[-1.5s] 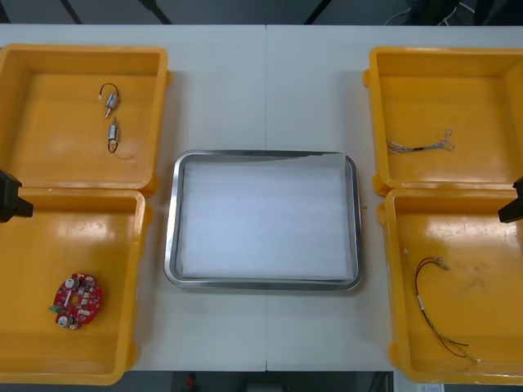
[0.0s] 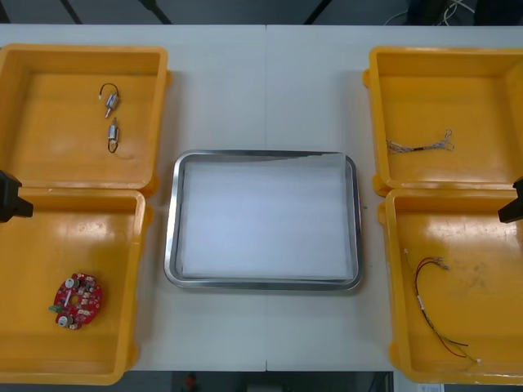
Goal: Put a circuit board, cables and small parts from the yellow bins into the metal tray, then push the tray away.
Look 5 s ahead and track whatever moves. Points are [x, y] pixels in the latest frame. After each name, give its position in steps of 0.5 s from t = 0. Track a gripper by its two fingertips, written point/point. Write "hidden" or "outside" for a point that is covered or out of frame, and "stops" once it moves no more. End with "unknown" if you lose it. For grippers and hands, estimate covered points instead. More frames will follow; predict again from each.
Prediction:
robot's left gripper: [31, 212]/outside [31, 212]/outside [31, 212]/outside [31, 212]/outside [31, 212]/outside [31, 212]/outside [30, 220]/outside [34, 235]/[4, 242] [49, 251]/[20, 256] [65, 260]/[38, 264] [75, 269]/[50, 272]
robot's right gripper: [498, 221]/outside [498, 221]/outside [498, 221]/outside [498, 221]/outside [498, 221]/outside [498, 221]/outside [494, 238]/outside [468, 267]/[498, 269] [447, 288]/[475, 289] [440, 293]/[467, 293] [425, 300]/[451, 299]

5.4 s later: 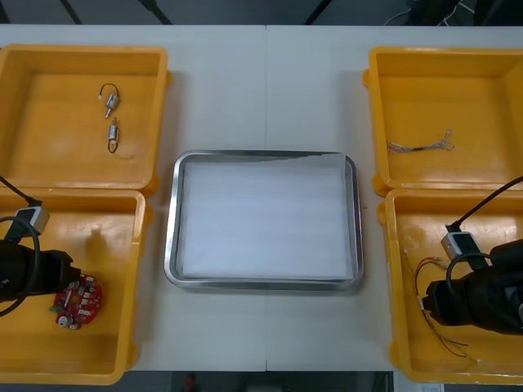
red circuit board: [78, 301] [78, 301] [74, 300] [70, 299] [64, 298] [52, 290] [23, 262] [13, 234] [30, 222] [79, 214] [136, 216]
red, black and yellow cable: [428, 308] [428, 308] [428, 308] [428, 308] [428, 308] [429, 308] [434, 306] [452, 298] [478, 287] [488, 260] [483, 235]
robot's left gripper: [78, 276]/[53, 280] [83, 284]/[58, 287] [84, 285]/[59, 289] [83, 286]/[66, 289] [78, 286]/[71, 287] [60, 283]/[53, 284] [30, 246]/[21, 247] [19, 223]/[10, 225] [20, 212]/[11, 214] [89, 196]/[81, 200] [142, 204]/[135, 209]
robot's right gripper: [426, 306]/[452, 304] [416, 308]/[442, 308] [413, 310]/[439, 310] [408, 311]/[434, 311] [408, 309]/[434, 310] [421, 309]/[425, 309] [423, 309]/[424, 309] [445, 301]/[447, 301] [472, 284]/[473, 284] [475, 244]/[477, 243] [475, 229]/[476, 229]

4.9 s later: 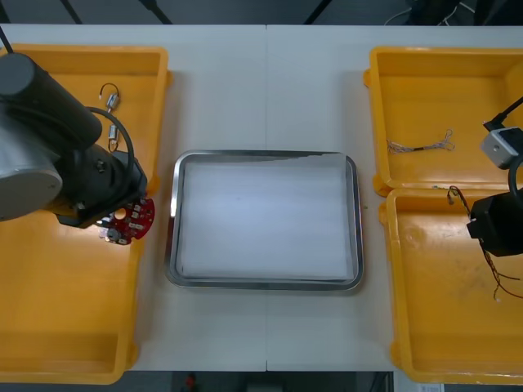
red circuit board: [124, 216] [183, 219] [193, 227] [203, 236] [213, 244] stops
red, black and yellow cable: [480, 238] [495, 223] [493, 219] [491, 215] [489, 212] [489, 212] [488, 212] [470, 212] [418, 217] [353, 227] [301, 240]
robot's left gripper: [131, 200]/[124, 205] [183, 206]/[176, 211] [203, 225]/[196, 230] [211, 227]/[205, 232] [215, 232]/[206, 239] [222, 226]/[201, 243] [207, 202]/[182, 221] [122, 150]/[94, 174] [52, 115]/[20, 135] [29, 81]/outside [64, 51]/[41, 69]
robot's right gripper: [470, 232]/[471, 231] [486, 221]/[487, 221] [478, 207]/[480, 207] [478, 208]/[479, 208] [478, 208]/[479, 208] [478, 208]/[479, 208] [478, 208]/[479, 208] [466, 215]/[467, 214] [408, 220]/[409, 219] [344, 227]/[345, 226] [296, 235]/[296, 234]

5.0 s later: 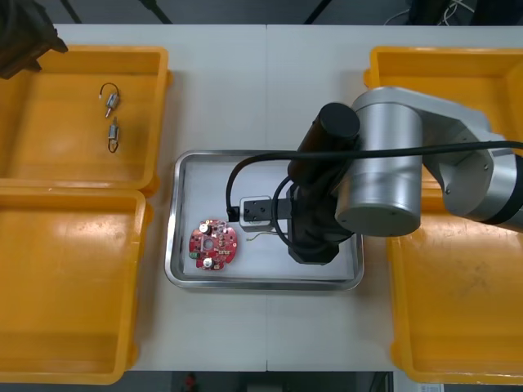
red, black and yellow cable: [301, 240] [293, 254] [290, 253] stops
small silver solenoid with curved wire: [111, 100] [111, 100] [111, 100] hidden hidden hidden hidden hidden [106, 85] [122, 88] [151, 117]
robot's left gripper: [64, 51]/[41, 69] [88, 60]/[66, 72] [98, 67]/[75, 77] [118, 80]/[95, 84] [131, 100]/[109, 101] [134, 99]/[115, 101] [129, 99]/[122, 100] [134, 97]/[127, 98] [118, 89]/[109, 91] [134, 95]/[125, 96] [164, 124]/[155, 128]
robot's right gripper: [296, 235]/[296, 234] [291, 255]/[291, 253] [291, 267]/[290, 243] [297, 257]/[297, 230] [328, 207]/[339, 184] [379, 172]/[402, 159] [419, 150]/[449, 150] [448, 142]/[475, 140] [459, 136]/[479, 125] [460, 142]/[469, 122] [437, 144]/[441, 123]

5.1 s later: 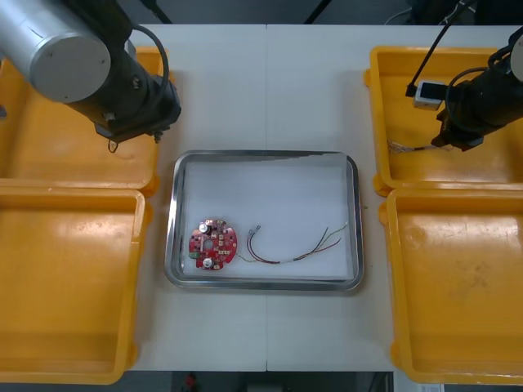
twisted grey cable: [422, 146] [422, 146] [422, 146] [421, 146] [423, 142] [435, 126] [448, 109] [446, 97] [386, 111] [332, 151] [315, 171]
small silver solenoid with curved wire: [157, 123] [203, 160] hidden hidden hidden hidden hidden [221, 189] stops
robot's left gripper: [167, 128]/[158, 132] [213, 163]/[204, 165] [224, 184]/[215, 186] [231, 187]/[222, 188] [233, 188]/[218, 192] [240, 190]/[214, 196] [194, 143]/[167, 155] [140, 103]/[112, 110] [114, 108]/[87, 114] [112, 111]/[87, 114] [125, 127]/[101, 128]
robot's right gripper: [433, 145]/[437, 124] [422, 159]/[427, 139] [417, 162]/[422, 142] [416, 153]/[416, 152] [426, 152]/[426, 151] [458, 126]/[458, 126] [473, 114]/[473, 114] [451, 103]/[451, 102] [383, 117]/[383, 116] [329, 160]/[329, 159] [305, 184]/[305, 183]

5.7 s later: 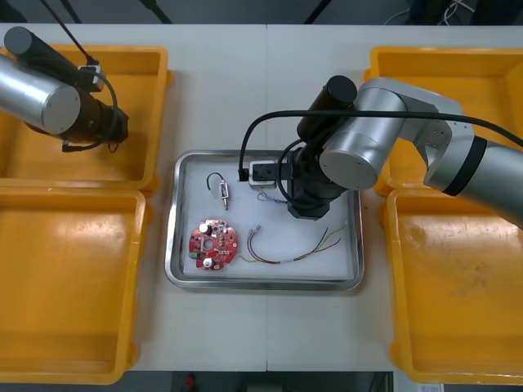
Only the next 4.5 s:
small silver solenoid with looped wire: [113, 135] [113, 135] [113, 135] [110, 128] [122, 125] [164, 132] [195, 141] hidden hidden hidden
robot's left gripper: [127, 135]/[104, 136] [123, 135]/[117, 135] [123, 135]/[116, 135] [118, 129]/[111, 129] [131, 126]/[123, 126] [172, 134]/[165, 137] [219, 158]/[211, 160] [241, 189]/[234, 191] [250, 198]/[243, 199] [251, 201]/[243, 203]
robot's right gripper: [292, 204]/[292, 191] [300, 210]/[300, 185] [310, 183]/[317, 159] [357, 162]/[374, 141] [424, 167]/[450, 156] [476, 183]/[506, 178] [504, 205]/outside [509, 208]/outside [504, 209]/outside [502, 211]/outside

